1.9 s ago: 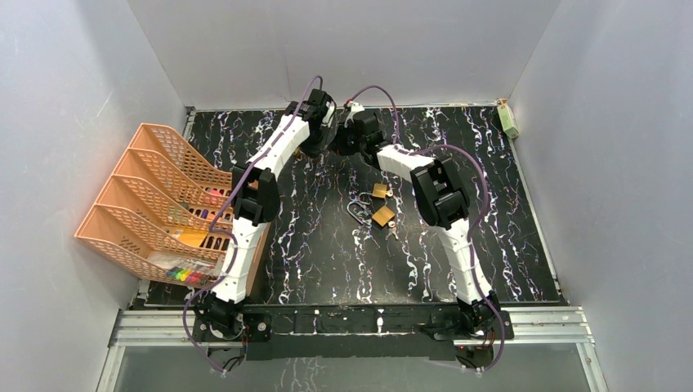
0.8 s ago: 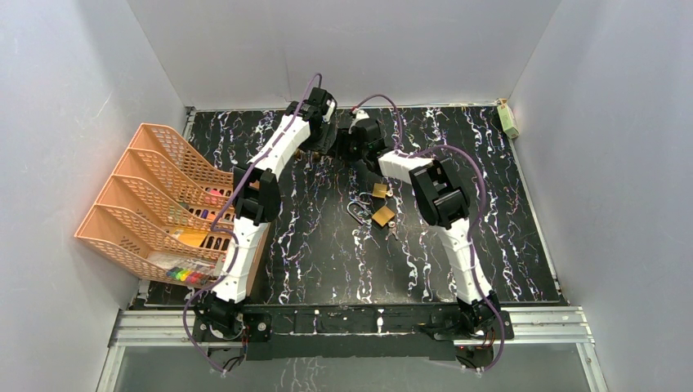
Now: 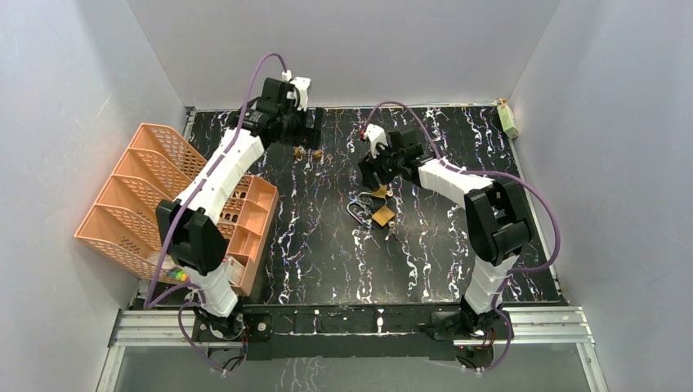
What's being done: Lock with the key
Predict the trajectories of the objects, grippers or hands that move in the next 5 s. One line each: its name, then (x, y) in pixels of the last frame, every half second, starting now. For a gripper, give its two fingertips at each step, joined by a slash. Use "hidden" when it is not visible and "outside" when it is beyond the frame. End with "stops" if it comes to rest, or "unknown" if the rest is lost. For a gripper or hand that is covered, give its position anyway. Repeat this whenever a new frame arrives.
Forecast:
large brass padlock: (377, 192) (377, 192) (377, 192) (377, 192) (375, 192) (375, 189) (362, 178) (359, 174) stops
robot's left gripper: (289, 137)/(321, 143) (286, 145)/(318, 151) (293, 153)/(323, 156) (298, 173)/(325, 173) (299, 173)/(326, 172) (303, 165)/(330, 167) (323, 163)/(340, 178) (339, 175)/(345, 183) (344, 178)/(346, 182) (346, 177)/(346, 179) (345, 169)/(345, 170)
robot's right gripper: (362, 183)/(376, 170) (368, 201)/(377, 181) (370, 198)/(380, 175) (376, 201)/(386, 180) (377, 194)/(382, 186) (379, 193)/(387, 183) (360, 179)/(365, 170) (363, 185)/(368, 176) (362, 180)/(367, 170) (362, 181)/(367, 171) (357, 173)/(367, 153)

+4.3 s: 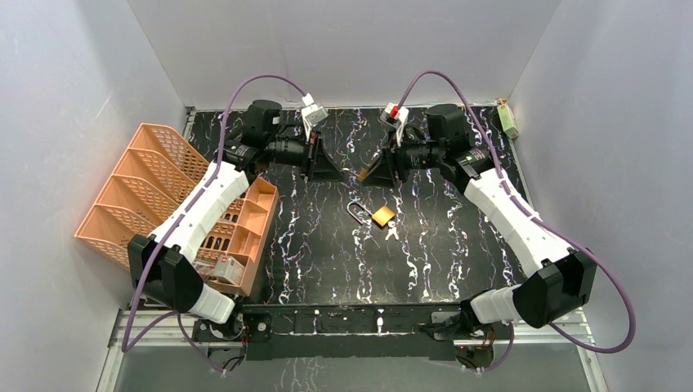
large brass padlock: (361, 173) (358, 172) (358, 165) (361, 149) (362, 137) (361, 135) (357, 137) (353, 151) (350, 152) stops
robot's left gripper: (345, 177)/(346, 178) (344, 178)/(344, 179) (346, 159)/(346, 161) (344, 140)/(344, 142) (343, 138)/(343, 139) (342, 133)/(342, 135) (322, 122)/(326, 156) (330, 155)/(325, 171) (329, 159)/(325, 170) (330, 165)/(329, 167) (333, 162)/(331, 168)
robot's right gripper: (362, 180)/(367, 170) (361, 180)/(365, 171) (359, 158)/(373, 135) (362, 158)/(373, 125) (359, 142)/(361, 132) (357, 138)/(358, 131) (383, 130)/(380, 124) (353, 153)/(349, 149) (348, 150)/(344, 146) stops

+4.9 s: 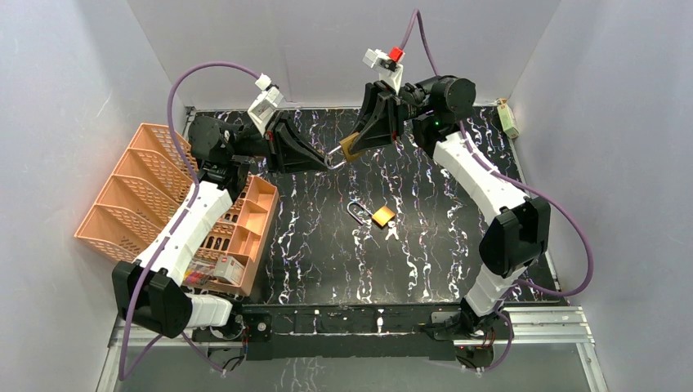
large brass padlock: (345, 151) (342, 151) (339, 151) (335, 151) (333, 149) (326, 131) (326, 122) (332, 125) (337, 136) (337, 141) (332, 135)
robot's left gripper: (330, 165)/(329, 167) (335, 162)/(333, 168) (335, 162)/(334, 165) (331, 161)/(330, 163) (326, 166)/(325, 168) (327, 156)/(327, 158) (338, 144)/(338, 147) (338, 152)/(337, 155) (337, 146)/(337, 149) (331, 140)/(331, 142) (326, 137)/(327, 139)
robot's right gripper: (347, 150)/(343, 146) (345, 152)/(342, 147) (346, 149)/(342, 145) (339, 150)/(335, 145) (330, 156)/(326, 151) (320, 148)/(317, 142) (300, 136)/(298, 129) (304, 142)/(303, 136) (313, 138)/(313, 132) (337, 154)/(335, 134) (344, 150)/(343, 132)

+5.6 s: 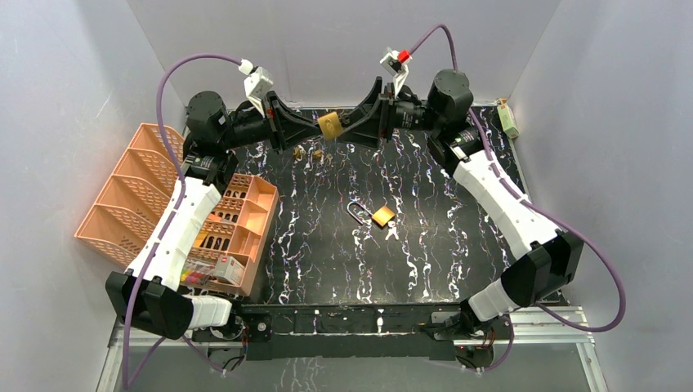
large brass padlock: (328, 126) (326, 124) (327, 124) (359, 109) (350, 111) (339, 118) (340, 120) (340, 123) stops
robot's left gripper: (320, 126)/(321, 128) (320, 126)/(321, 128) (320, 129)/(321, 131) (309, 126)/(315, 146) (320, 131)/(317, 145) (314, 130)/(311, 146) (309, 121)/(308, 136) (318, 131)/(316, 140) (316, 138)/(315, 140) (327, 145)/(326, 147) (329, 142)/(328, 145)
robot's right gripper: (336, 137)/(337, 123) (325, 133)/(326, 123) (322, 131)/(323, 128) (363, 111)/(363, 107) (341, 124)/(339, 121) (337, 125)/(335, 122) (333, 133)/(331, 129) (331, 133)/(329, 129) (331, 133)/(329, 129) (337, 135)/(334, 130) (337, 135)/(334, 129)

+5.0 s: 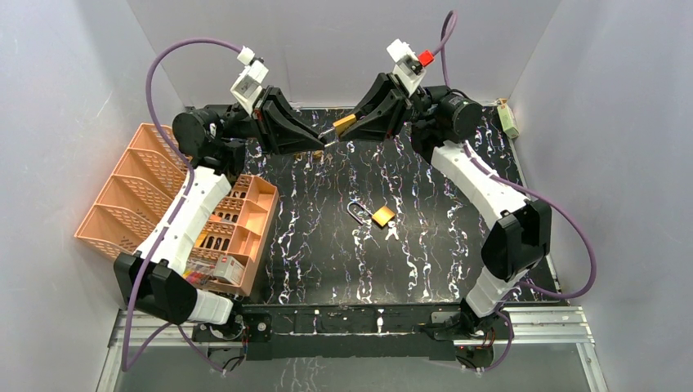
large brass padlock: (340, 128) (338, 120) (333, 120) (334, 118) (335, 116) (332, 112) (331, 112) (331, 112) (330, 111) stops
robot's left gripper: (329, 142)/(328, 145) (331, 131)/(330, 134) (324, 128)/(323, 131) (321, 111)/(321, 113) (323, 108)/(324, 109) (319, 103)/(320, 105) (319, 102)/(320, 104) (320, 101)/(320, 102) (319, 99)/(320, 101) (320, 100)/(320, 102) (309, 96)/(309, 97)
robot's right gripper: (336, 135)/(333, 129) (331, 130)/(328, 124) (328, 129)/(326, 123) (327, 120)/(328, 115) (329, 137)/(338, 114) (350, 126)/(357, 110) (356, 124)/(360, 106) (354, 124)/(354, 114) (349, 123)/(347, 109) (344, 120)/(344, 112) (364, 122)/(364, 122)

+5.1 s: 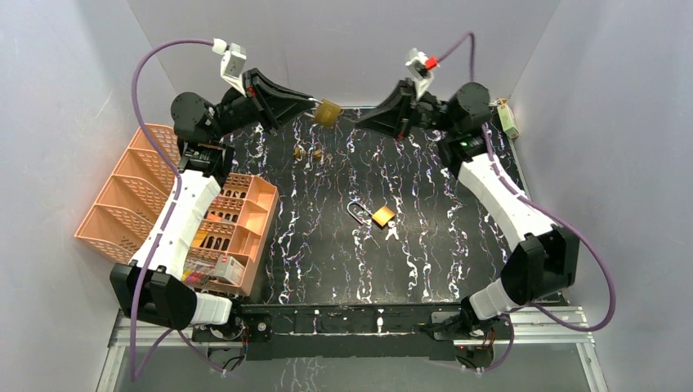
large brass padlock: (324, 112) (313, 106) hidden hidden (343, 160) stops
long-shackle brass padlock: (375, 214) (375, 214) (375, 214) (375, 214) (375, 214) (375, 214) (375, 214) (374, 215) (372, 217) (368, 214) (362, 194)
small silver key: (353, 122) (377, 115) hidden hidden hidden hidden hidden hidden hidden hidden hidden
robot's left gripper: (313, 98)/(314, 100) (307, 95)/(309, 96) (330, 144)/(333, 145) (337, 148)/(339, 149) (340, 145)/(344, 146) (326, 131)/(349, 135) (311, 120)/(343, 125) (304, 125)/(336, 132) (304, 128)/(335, 138) (310, 144)/(337, 158) (326, 170)/(336, 193)
robot's right gripper: (356, 121)/(356, 121) (381, 117)/(381, 117) (370, 142)/(370, 142) (358, 161)/(358, 161) (346, 164)/(355, 163) (361, 167)/(377, 162) (377, 215)/(400, 201) (376, 232)/(395, 215) (372, 226)/(387, 211) (374, 226)/(386, 215) (359, 197)/(362, 188)

